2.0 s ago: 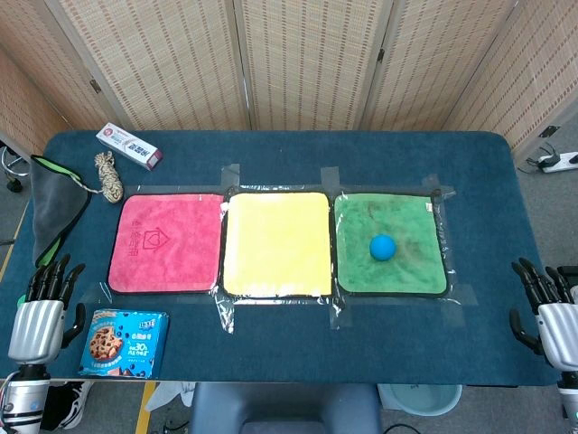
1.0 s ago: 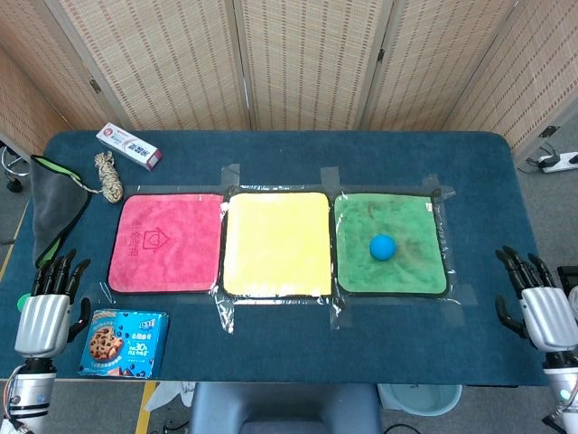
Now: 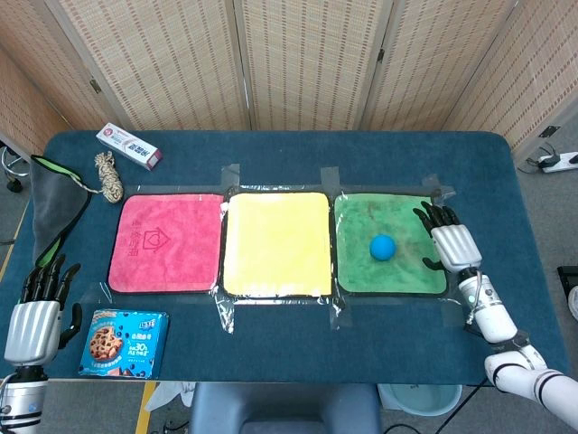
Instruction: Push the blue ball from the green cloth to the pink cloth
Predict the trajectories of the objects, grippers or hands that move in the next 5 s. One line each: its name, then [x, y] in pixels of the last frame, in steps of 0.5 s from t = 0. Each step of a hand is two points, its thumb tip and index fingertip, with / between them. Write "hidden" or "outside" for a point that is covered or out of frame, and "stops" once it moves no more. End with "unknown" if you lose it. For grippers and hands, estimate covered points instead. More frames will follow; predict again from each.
blue ball: [382, 247] [382, 247] [373, 247] [350, 249] [341, 262] [342, 268] [332, 261] [308, 250] [303, 250] [303, 250] [282, 248]
left robot hand: [77, 304]/[79, 264] [72, 305]/[75, 265] [70, 305]/[72, 265] [68, 306]/[69, 266] [65, 306]/[66, 267] [63, 309]/[64, 269] [60, 311]/[61, 270] [59, 311]/[61, 270] [59, 311]/[60, 271] [58, 312]/[59, 272] [55, 313]/[55, 273]
right robot hand: [424, 259]/[414, 210] [409, 250]/[398, 203] [390, 249]/[379, 203] [365, 244]/[352, 198] [358, 256]/[342, 208] [362, 275]/[342, 229] [342, 268]/[319, 225] [322, 255]/[295, 213] [325, 251]/[298, 208] [323, 252]/[295, 211] [297, 250]/[269, 209]

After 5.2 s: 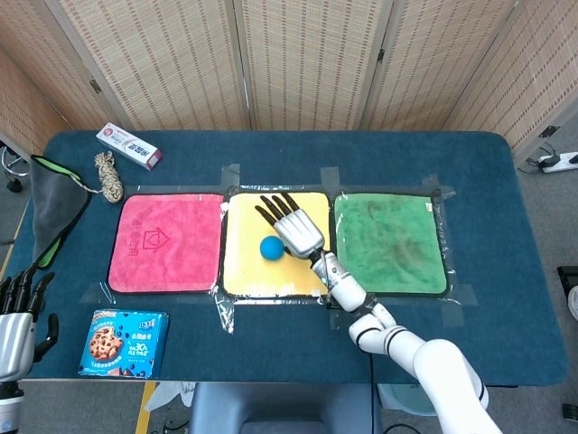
left robot hand: [53, 314]/[53, 273] [73, 303]/[78, 264] [122, 288]/[139, 253] [193, 277]/[221, 252] [248, 267]/[276, 251] [273, 265]/[289, 251] [282, 268]/[291, 256] [284, 270]/[289, 259] [273, 267]/[276, 256] [253, 260]/[255, 250] [231, 253]/[232, 242]
right robot hand: [284, 249]/[256, 207] [310, 240]/[283, 196] [384, 247]/[364, 197] [458, 277]/[450, 219] [471, 287]/[469, 228] [470, 289]/[471, 230] stops

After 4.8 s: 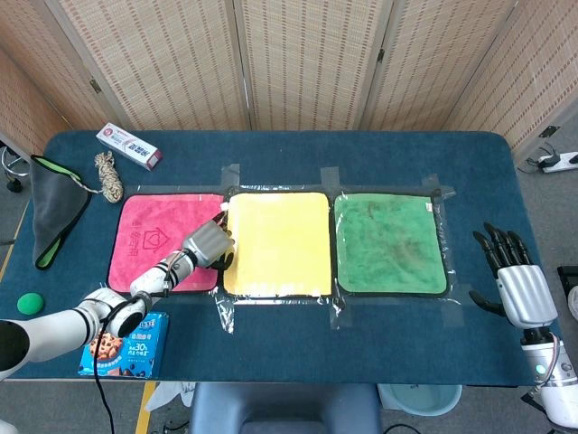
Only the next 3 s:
blue ball: hidden hidden [198, 257] [196, 256] hidden [184, 252] [184, 252]
left robot hand: [232, 253]/[233, 242] [229, 253]/[231, 241] [230, 281]/[234, 269] [214, 279]/[218, 267] [204, 257]/[206, 245] [180, 226]/[186, 211] [111, 231]/[114, 208]
right robot hand: [470, 292]/[473, 232] [470, 292]/[475, 231] [468, 290]/[473, 231] [468, 291]/[473, 232] [469, 292]/[475, 232] [476, 294]/[480, 233] [486, 301]/[488, 238]

